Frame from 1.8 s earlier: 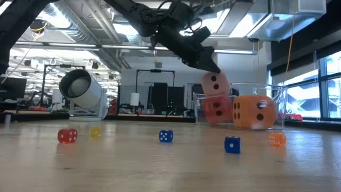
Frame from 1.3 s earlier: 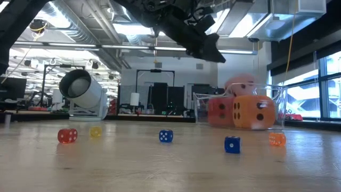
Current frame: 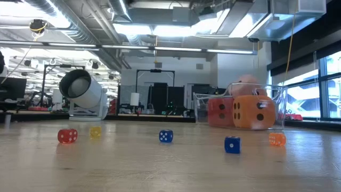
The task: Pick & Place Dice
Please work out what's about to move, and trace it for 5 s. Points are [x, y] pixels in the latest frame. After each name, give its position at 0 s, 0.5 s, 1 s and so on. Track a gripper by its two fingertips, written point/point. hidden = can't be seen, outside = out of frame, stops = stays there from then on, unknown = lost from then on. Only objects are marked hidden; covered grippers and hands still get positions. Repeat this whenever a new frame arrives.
robot's left gripper: [154, 3]/outside outside outside outside outside outside outside outside outside outside outside

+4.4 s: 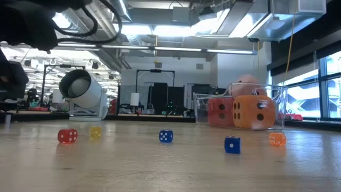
large orange die: hidden hidden hidden hidden hidden [181, 9] [206, 41] [235, 64] [238, 67] [240, 71] [241, 74]
robot's left gripper: outside outside outside outside outside outside [190, 41]/[191, 39] [222, 66]/[223, 65] [224, 70]/[226, 69] [226, 66]/[228, 65] [225, 67]/[229, 64]

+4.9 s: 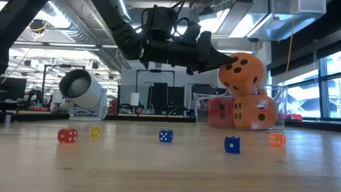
large orange die: [241, 74] [241, 76] [241, 77] [240, 78] [238, 79] [236, 82] stops
large orange die: [255, 112] [258, 112] [261, 112] stops
robot's left gripper: [225, 67]/[229, 65] [225, 67]/[229, 65] [223, 74]/[226, 73] [221, 74]/[225, 74] [219, 76]/[224, 76] [213, 82]/[218, 83] [213, 81]/[218, 83] [215, 78]/[221, 80] [209, 70]/[214, 70] [182, 47]/[177, 31] [174, 31]/outside

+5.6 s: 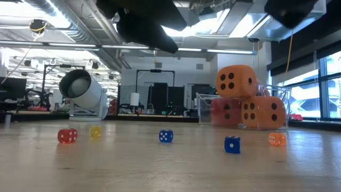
small orange die: [277, 139] [277, 139] [277, 139] [277, 139] [277, 139] [277, 139] [277, 139] [276, 139] [269, 137] [273, 139] [273, 140]
robot's right gripper: outside/[270, 9] [283, 37]/[263, 45] [292, 100]/[266, 101] [280, 113]/[258, 113] [285, 126]/[262, 124] [283, 137]/[261, 135] [284, 138]/[263, 136] [284, 141]/[264, 139] [273, 142]/[267, 142] [267, 107]/[262, 108] [269, 85]/[258, 89]

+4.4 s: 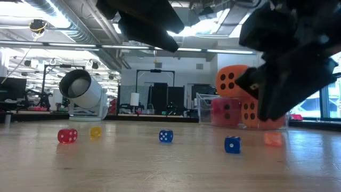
small orange die: [273, 139] [273, 140] [273, 140] [273, 140] [273, 140] [269, 140] [265, 124] [260, 99] hidden hidden hidden
robot's left gripper: [176, 55]/[180, 40] [175, 57]/[177, 43] [175, 57]/[177, 44] [175, 57]/[177, 44] [174, 57]/[177, 44] [174, 57]/[177, 44] [174, 58]/[176, 45] [172, 60]/[174, 48] [171, 61]/[172, 49] [170, 62]/[171, 50] [170, 62]/[171, 51]
robot's right gripper: [269, 118]/[261, 120] [264, 85]/[259, 88] [279, 93]/[252, 98] [283, 131]/[258, 130] [278, 149]/[254, 144] [277, 152]/[268, 150] [273, 136]/[265, 136] [240, 64]/[236, 66] [246, 46]/[246, 46] [264, 54]/[265, 53] [266, 70]/[267, 69]

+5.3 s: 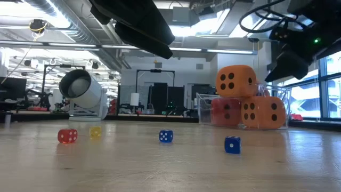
small orange die: hidden hidden [254, 82] [252, 82] [250, 90] [241, 125] stops
robot's left gripper: [170, 62]/[170, 51] [170, 62]/[170, 51] [170, 62]/[170, 51] [170, 62]/[170, 51] [170, 62]/[170, 51] [170, 62]/[170, 51] [170, 62]/[170, 50] [170, 62]/[171, 50] [171, 61]/[169, 52] [168, 62]/[160, 47] [172, 59]/[169, 46]
robot's right gripper: [266, 80]/[266, 78] [262, 84]/[263, 80] [252, 79]/[255, 76] [251, 79]/[255, 78] [249, 77]/[257, 80] [250, 78]/[256, 79] [253, 74]/[254, 71] [247, 35]/[247, 37] outside outside outside

